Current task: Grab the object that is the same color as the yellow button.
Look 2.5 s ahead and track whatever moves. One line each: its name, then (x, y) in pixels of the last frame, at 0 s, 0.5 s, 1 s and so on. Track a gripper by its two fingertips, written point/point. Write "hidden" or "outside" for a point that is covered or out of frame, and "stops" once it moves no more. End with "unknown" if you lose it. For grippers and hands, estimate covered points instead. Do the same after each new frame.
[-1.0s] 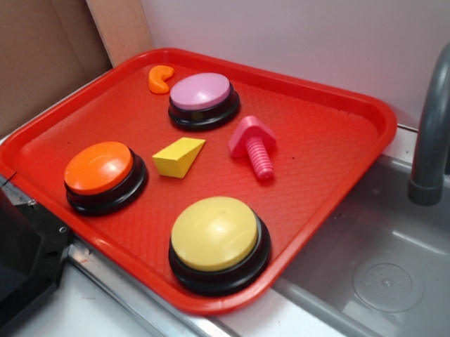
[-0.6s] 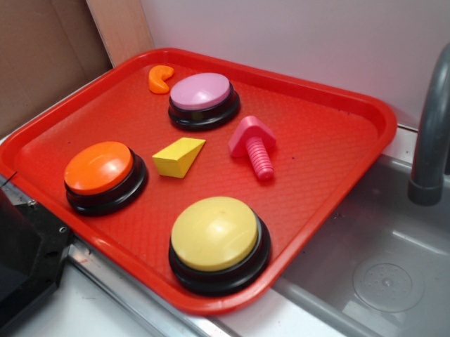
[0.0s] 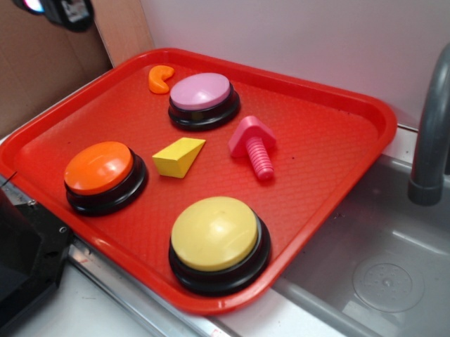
yellow wedge block: (178, 157) (178, 157) (178, 157) (178, 158) (176, 159) (163, 105)
pink toy bolt: (254, 145) (254, 145) (254, 145) (269, 139) (274, 137) (274, 137)
robot's right gripper: (53, 27)/(85, 41) (138, 80)/(167, 100) (162, 132)/(194, 153) (171, 165)/(206, 185) (174, 167)/(203, 181) (159, 110)/(188, 123)

